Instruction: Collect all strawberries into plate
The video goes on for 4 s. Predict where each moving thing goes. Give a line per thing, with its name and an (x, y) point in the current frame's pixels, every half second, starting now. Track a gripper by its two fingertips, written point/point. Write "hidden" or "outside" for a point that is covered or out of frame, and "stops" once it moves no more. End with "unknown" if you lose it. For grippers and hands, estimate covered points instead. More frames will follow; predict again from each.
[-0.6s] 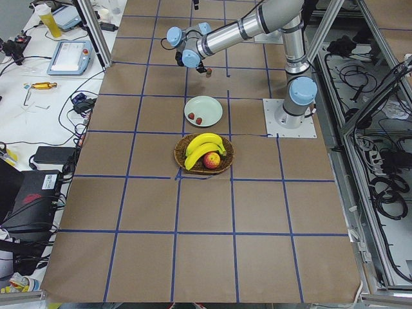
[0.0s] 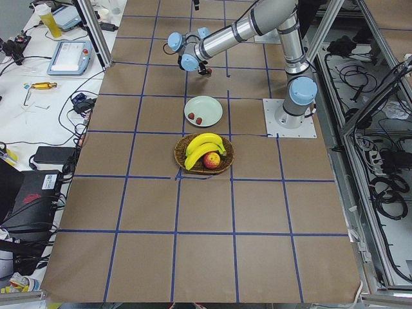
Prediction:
red strawberry: (209, 71) (206, 76) (203, 81) (200, 86) (202, 95) (205, 103) stops
robot's left gripper: (208, 73)/(207, 64) (208, 74)/(208, 69) (202, 74)/(202, 70) (199, 89)/(200, 85) (202, 104)/(203, 100) (192, 106)/(195, 93) (178, 86)/(179, 74) (183, 64)/(184, 52) (193, 57)/(193, 45)

